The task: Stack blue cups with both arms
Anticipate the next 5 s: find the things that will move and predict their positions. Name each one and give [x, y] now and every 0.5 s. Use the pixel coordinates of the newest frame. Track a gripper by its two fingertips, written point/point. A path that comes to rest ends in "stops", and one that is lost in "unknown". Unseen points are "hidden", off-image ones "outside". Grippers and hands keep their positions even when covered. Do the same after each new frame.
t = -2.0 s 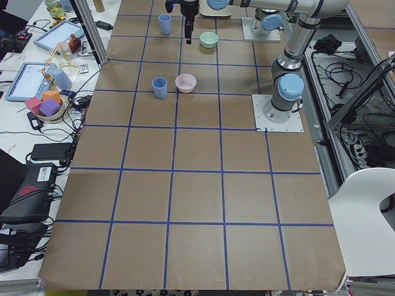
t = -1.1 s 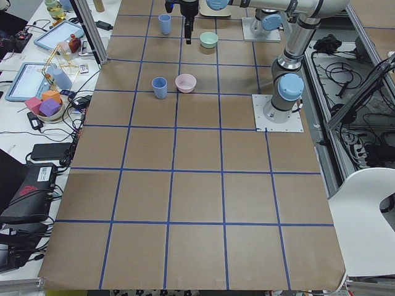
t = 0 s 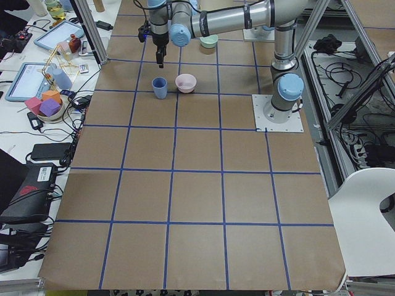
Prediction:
blue cup: [160, 88] [160, 88] [160, 88] [169, 70] [177, 54] [181, 55] stops
left gripper: outside outside outside outside outside outside outside outside [156, 5]/[156, 3] [160, 11]/[160, 9] [163, 17]/[163, 14]
right gripper: [161, 68]/[160, 63] [160, 77]/[159, 72] [160, 82]/[160, 79] [169, 64]/[169, 62] [177, 48]/[177, 46] [182, 49]/[181, 46] [185, 46]/[185, 43] [189, 44]/[188, 40] [191, 42]/[190, 38] [187, 43]/[187, 39] [184, 44]/[184, 40]

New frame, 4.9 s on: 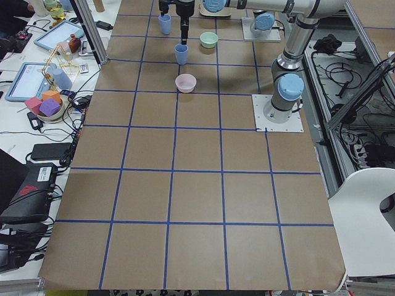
blue cup: [165, 24] [165, 24] [164, 25] [164, 25] [164, 26] [169, 29] [175, 33] [179, 35] [179, 37] [179, 38] [180, 42]
left gripper: [163, 16]/[163, 14] [164, 19]/[164, 17] [164, 19]/[164, 17] [164, 19]/[164, 17] [165, 19]/[165, 18] [170, 23]/[170, 21] [176, 26]/[176, 25] [180, 29]/[180, 28] [180, 31]/[180, 29] [180, 32]/[180, 31] [180, 35]/[180, 33]

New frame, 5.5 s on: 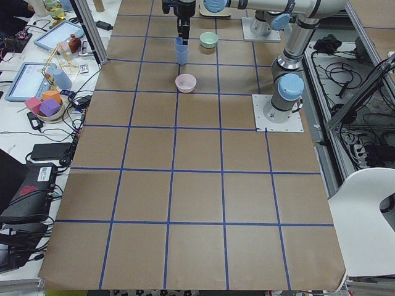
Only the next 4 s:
left gripper: [181, 39]/[181, 36] [182, 35]/[182, 33] [183, 32]/[183, 29] [184, 28]/[184, 26] stops

